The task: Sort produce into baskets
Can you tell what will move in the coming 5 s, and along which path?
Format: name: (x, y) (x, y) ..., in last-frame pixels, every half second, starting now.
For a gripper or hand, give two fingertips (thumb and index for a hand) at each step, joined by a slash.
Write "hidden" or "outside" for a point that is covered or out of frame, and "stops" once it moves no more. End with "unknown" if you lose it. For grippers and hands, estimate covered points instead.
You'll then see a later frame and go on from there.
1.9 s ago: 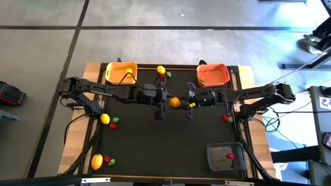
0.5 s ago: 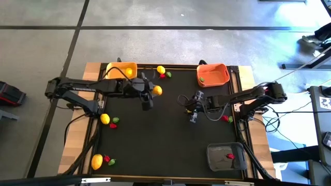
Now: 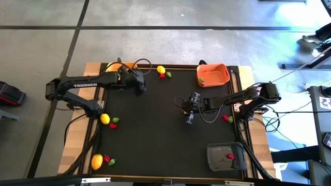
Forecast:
left gripper: (133, 75)/(137, 83) (126, 74)/(130, 81) (125, 74)/(130, 82) (127, 79)/(130, 88) (129, 83)/(130, 94) (128, 98)/(126, 110) (121, 110)/(118, 121) (119, 114)/(115, 123) (119, 115)/(114, 123) (118, 117)/(115, 122) (120, 116)/(118, 120)

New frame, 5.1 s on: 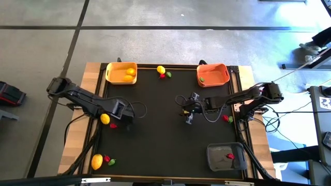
small green pepper: hidden (152, 113) (159, 109) (167, 107) (168, 108) (168, 108) (172, 110) (179, 114) (186, 117) (193, 119) hidden
left gripper: (121, 115)/(119, 120) (143, 112)/(141, 117) (161, 108)/(160, 112) (168, 106)/(168, 110) (170, 106)/(169, 110) (170, 106)/(169, 111) (168, 106)/(167, 112) (166, 107)/(164, 114) (164, 107)/(161, 116) stops
right gripper: (183, 105)/(179, 115) (179, 104)/(177, 116) (171, 104)/(169, 116) (167, 104)/(165, 116) (165, 105)/(163, 115) (165, 107)/(163, 114) (170, 109)/(168, 115) (177, 112)/(176, 118) (185, 115)/(184, 121) (197, 110)/(195, 115) (207, 92)/(205, 96)

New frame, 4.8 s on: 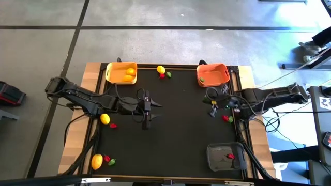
left gripper: (163, 106)/(160, 115) (161, 108)/(162, 116) (157, 108)/(158, 116) (153, 108)/(153, 116) (153, 108)/(153, 116) (153, 107)/(153, 116) (153, 93)/(155, 103) (154, 84)/(157, 93) (155, 77)/(159, 85) (157, 69)/(161, 77) (157, 66)/(160, 73)
right gripper: (204, 99)/(202, 103) (211, 81)/(209, 86) (213, 76)/(211, 80) (216, 71)/(213, 75) (218, 69)/(212, 77) (217, 68)/(211, 77) (204, 69)/(199, 78) (197, 73)/(192, 83) (194, 80)/(189, 91) (191, 86)/(185, 98) (189, 88)/(184, 101)

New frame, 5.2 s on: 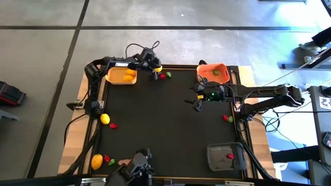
yellow lemon: (158, 68) (160, 70) (160, 70) (159, 68) (152, 62) (139, 58) (128, 62) (124, 65) (122, 66) (122, 67) hidden
left gripper: (156, 65)/(160, 73) (157, 66)/(160, 73) (158, 67)/(160, 74) (157, 64)/(159, 71) (150, 58)/(153, 66) (137, 55)/(140, 63) (126, 59)/(131, 66) (122, 62)/(127, 68) (120, 63)/(125, 70) (119, 63)/(125, 71) (118, 63)/(125, 73)
human hand on the left: (143, 165)/(136, 156) (142, 166)/(135, 159) (140, 167)/(135, 161) (138, 169)/(132, 163) (134, 171)/(128, 165) outside outside outside outside outside outside

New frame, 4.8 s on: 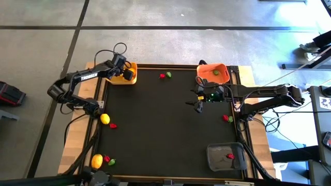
yellow lemon: (105, 119) (105, 119) (105, 119) (105, 119) (105, 119) (105, 119) (105, 118) (104, 118) (104, 117) (106, 114) (107, 112)
left gripper: (117, 63)/(126, 72) (118, 63)/(125, 74) (126, 74)/(130, 86) (125, 96)/(124, 108) (114, 109)/(110, 120) (110, 112)/(105, 123) (109, 112)/(103, 122) (108, 113)/(102, 122) (108, 112)/(101, 121) (109, 110)/(103, 118) (110, 108)/(104, 116)

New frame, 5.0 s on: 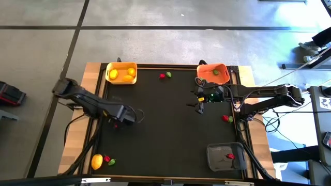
yellow lemon: (107, 112) hidden hidden hidden hidden hidden hidden hidden hidden (122, 71) (122, 71)
left gripper: (110, 108)/(104, 116) (113, 94)/(111, 103) (117, 79)/(119, 87) (119, 69)/(124, 77) (119, 69)/(125, 76) (119, 68)/(125, 75) (118, 66)/(126, 75) (119, 67)/(125, 78) (121, 80)/(124, 91) (119, 98)/(118, 109) (118, 112)/(114, 122)

